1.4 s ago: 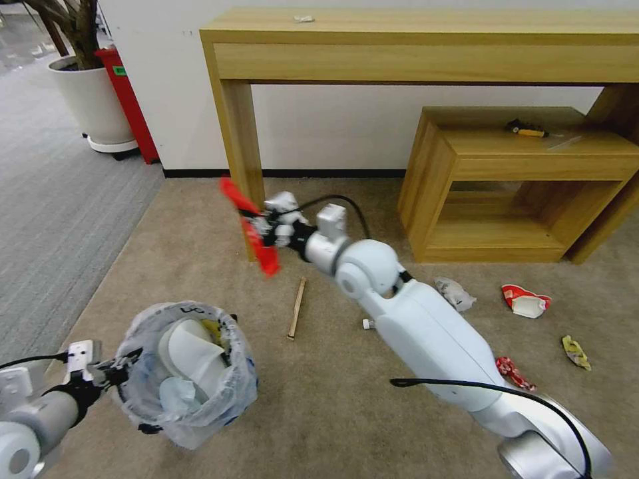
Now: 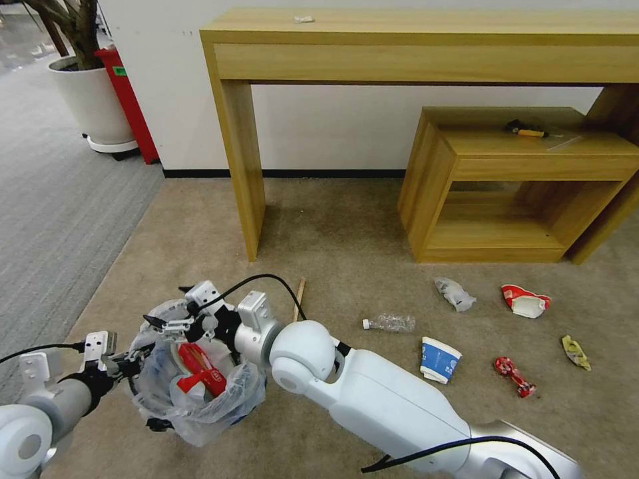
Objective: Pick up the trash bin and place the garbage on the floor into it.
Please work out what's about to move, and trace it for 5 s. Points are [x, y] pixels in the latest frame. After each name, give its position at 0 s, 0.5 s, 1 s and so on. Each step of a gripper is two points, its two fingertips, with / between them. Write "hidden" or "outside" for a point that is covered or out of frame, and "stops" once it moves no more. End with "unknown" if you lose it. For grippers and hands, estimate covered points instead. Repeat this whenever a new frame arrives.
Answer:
trash bin with plastic liner: [197, 371] [189, 377] [182, 382] [179, 384] [177, 384] [169, 385] [176, 385] [179, 385] [179, 386] [178, 385] [183, 385]
red wrapper: [202, 370] [193, 375] [184, 379] [181, 382] [180, 382] [172, 383] [179, 383] [182, 382] [182, 383] [181, 383] [186, 383]
wooden stick: [297, 308] [297, 313] [298, 317] [302, 341] [306, 370] [306, 370] [306, 370] [305, 370] [305, 369] [310, 344] [257, 254]
clear plastic bottle: [389, 323] [391, 328] [394, 332] hidden hidden [416, 390] stops
blue and white paper cup: [439, 360] hidden hidden hidden hidden [477, 443] stops
crushed red can: [514, 376] [518, 383] [522, 389] [544, 425] [571, 467] [569, 464] [569, 464] [568, 464] [567, 462] [569, 464] hidden
robot's left gripper: [152, 347]/[153, 347] [136, 357]/[136, 357] [132, 359]/[133, 359] [134, 361]/[135, 361] [133, 361]/[133, 361] [123, 363]/[123, 362] [132, 362]/[132, 362] stops
robot's right gripper: [183, 287]/[147, 316] [299, 254]/[259, 270] [374, 266]/[336, 273] [365, 270]/[327, 277] [348, 299]/[314, 308] [338, 351]/[306, 360] [322, 350]/[297, 356] [316, 355]/[293, 360] [309, 357]/[301, 358] [307, 335]/[307, 335] [256, 228]/[256, 228]

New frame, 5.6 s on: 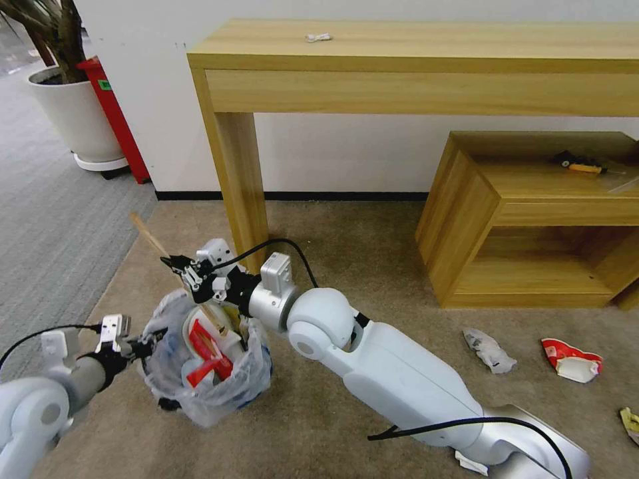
trash bin with plastic liner: [206, 355] [205, 359] [204, 363] [205, 368] [207, 372] [207, 372] [206, 372] [205, 368] [203, 363] stops
red wrapper: [208, 354] [207, 358] [207, 361] [208, 366] [210, 370] [211, 371] [209, 371] [208, 367] [207, 363] stops
wooden stick: [178, 269] [192, 300] [205, 330] [216, 353] [218, 357] [219, 357] [217, 357] [216, 353] [215, 348] stops
clear plastic bottle: hidden hidden hidden hidden [416, 390] [410, 387] [384, 379] [370, 374] [369, 374] [365, 373] [364, 372]
blue and white paper cup: [477, 443] hidden hidden hidden [477, 443] [470, 437] [444, 419] [430, 411] [429, 410] [426, 409] [425, 407]
robot's left gripper: [166, 331]/[166, 331] [165, 327]/[165, 327] [163, 328]/[164, 328] [163, 344]/[163, 344] [165, 346]/[165, 346] [165, 346]/[165, 346] [164, 348]/[164, 348] [161, 345]/[161, 345] [160, 339]/[160, 339] stops
robot's right gripper: [165, 260]/[165, 260] [175, 278]/[169, 284] [204, 268]/[178, 289] [313, 258]/[275, 276] [405, 287]/[367, 298] [435, 300]/[398, 311] [417, 323]/[389, 344] [385, 354]/[371, 386] [379, 354]/[375, 388] [370, 358]/[367, 386] [367, 355]/[363, 382]

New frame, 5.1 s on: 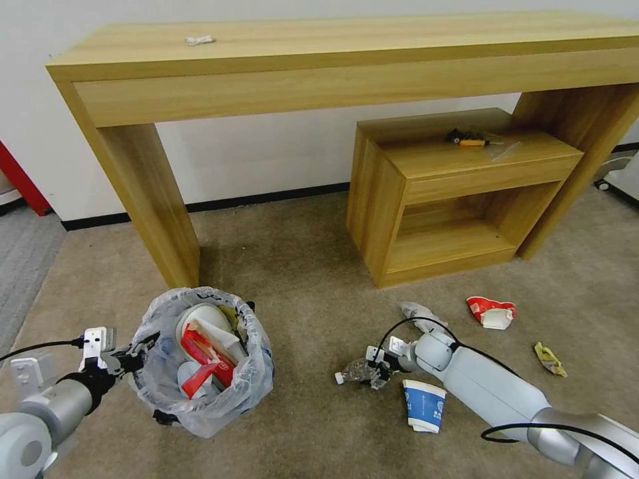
clear plastic bottle: [363, 371] [368, 359] [342, 301] [212, 277] [160, 297] [172, 308] [190, 307] [209, 310] [225, 319] [231, 336] [225, 353]
robot's right gripper: [368, 354]/[363, 382] [372, 352]/[369, 369] [352, 317]/[350, 322] [233, 246]/[231, 248] [167, 328]/[164, 332] [187, 312]/[168, 341] [198, 312]/[167, 359] [228, 317]/[198, 359] [220, 326]/[190, 370] [233, 319]/[204, 363] [215, 310]/[182, 353]

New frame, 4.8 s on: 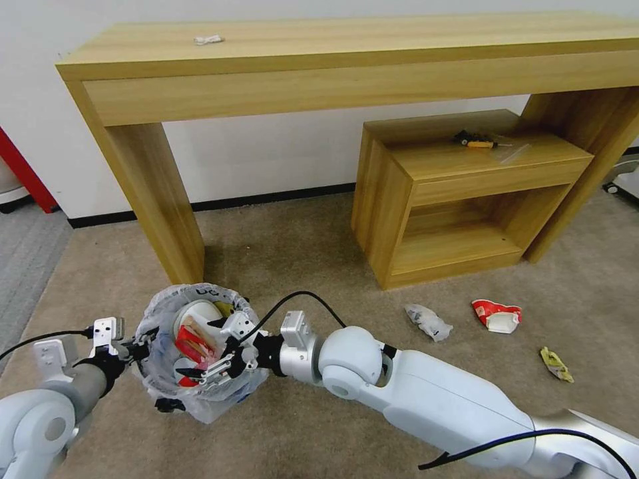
trash bin with plastic liner: [201, 352] [201, 357] [201, 361] [203, 364] [205, 366] [207, 367] [210, 366] [212, 364] stops
red wrapper: [198, 355] [199, 361] [200, 365] [202, 367] [204, 370] [206, 371] [208, 370] [210, 368] stops
wooden stick: [207, 342] [207, 346] [207, 349] [209, 351] [211, 352] [212, 353] [214, 352] [216, 350] [218, 349] stops
clear plastic bottle: [225, 351] [225, 356] [226, 360] [228, 362] [230, 364] [231, 365] [234, 364] [236, 363] stops
blue and white paper cup: hidden hidden [424, 409] [412, 410] [400, 410] [392, 410] [392, 410] [391, 411] [387, 412] [382, 413] [382, 408]
robot's left gripper: [157, 331]/[157, 331] [158, 334]/[158, 334] [158, 338]/[158, 337] [162, 339]/[162, 339] [163, 342]/[163, 342] [164, 342]/[164, 342] [165, 342]/[165, 342] [168, 339]/[168, 339] [169, 337]/[169, 337] stops
robot's right gripper: [212, 325]/[181, 371] [276, 269]/[241, 299] [425, 282]/[384, 293] [458, 311]/[415, 318] [439, 332]/[400, 336] [425, 371]/[399, 393] [392, 380]/[374, 406] [398, 376]/[381, 402] [391, 384]/[375, 406] [383, 395]/[378, 403] [379, 391]/[379, 391]

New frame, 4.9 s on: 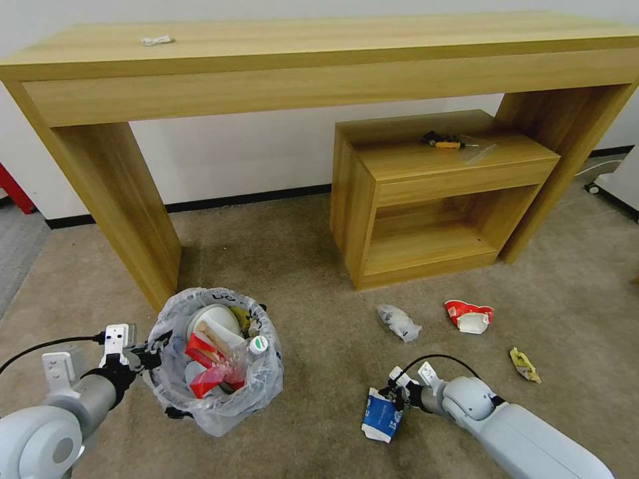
trash bin with plastic liner: [215, 360] [215, 360] [216, 361] [221, 360] [224, 359] [224, 359] [222, 361] [224, 364] [226, 365] stops
wooden stick: [220, 346] [220, 346] [221, 347] [225, 348] [226, 348] [225, 349] [223, 351] [225, 354] [227, 354] stops
clear plastic bottle: [239, 359] [239, 359] [240, 360] [244, 360] [246, 360] [246, 362] [245, 364] [247, 367] [250, 368] stops
blue and white paper cup: [382, 416] [378, 375] [347, 291] [267, 284] [229, 338] [232, 363] [231, 365] [234, 368] [236, 369] stops
crushed red can: hidden [471, 411] [471, 411] [471, 411] [471, 411] [471, 411] [471, 411] [446, 412] [416, 412] stops
robot's left gripper: [170, 334]/[171, 334] [171, 334]/[171, 334] [172, 335]/[172, 335] [178, 336]/[178, 336] [182, 334]/[182, 334] [181, 333]/[181, 333] [177, 335]/[177, 335] [180, 337]/[181, 337] [183, 338]/[183, 338] [184, 337]/[184, 337] [189, 336]/[189, 336]
robot's right gripper: [380, 393]/[380, 393] [373, 356]/[373, 356] [355, 257]/[355, 257] [251, 238]/[250, 238] [207, 301]/[205, 304] [266, 267]/[246, 288] [384, 267]/[350, 286] [422, 291]/[386, 307] [436, 349]/[404, 365] [458, 407]/[426, 424] [437, 419]/[409, 434]

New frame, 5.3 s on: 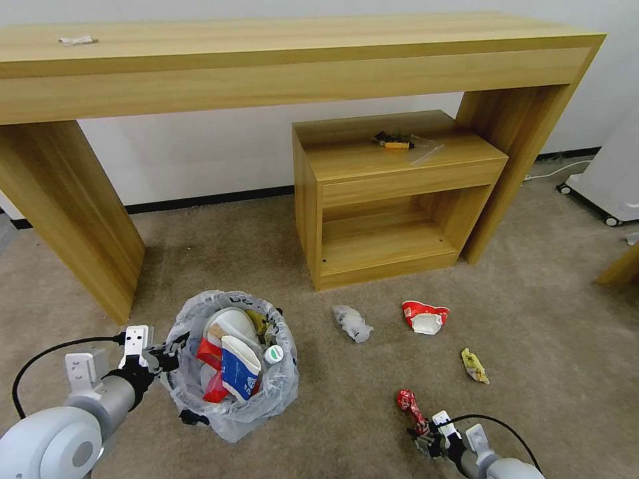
red wrapper: [221, 370] [221, 372] [222, 372] [222, 369] [223, 368] [221, 369] [218, 370] [214, 373] [212, 374] [210, 374] [208, 371]
clear plastic bottle: [255, 368] [255, 369] [255, 370] [256, 367] [257, 366] [254, 367] [250, 368] [246, 371] [244, 372] [242, 369] [241, 364]
crushed red can: [413, 413] [385, 360] [341, 274] [258, 307] [225, 362] [219, 384] [217, 386] [213, 389] stops
robot's right gripper: [427, 421]/[409, 431] [425, 400]/[409, 409] [371, 275]/[355, 288] [258, 304]/[241, 328] [262, 324]/[233, 363] [345, 269]/[307, 290] [476, 288]/[432, 295] [531, 303]/[482, 305] [515, 307]/[468, 309] [473, 307]/[435, 316] [375, 332]/[352, 352]

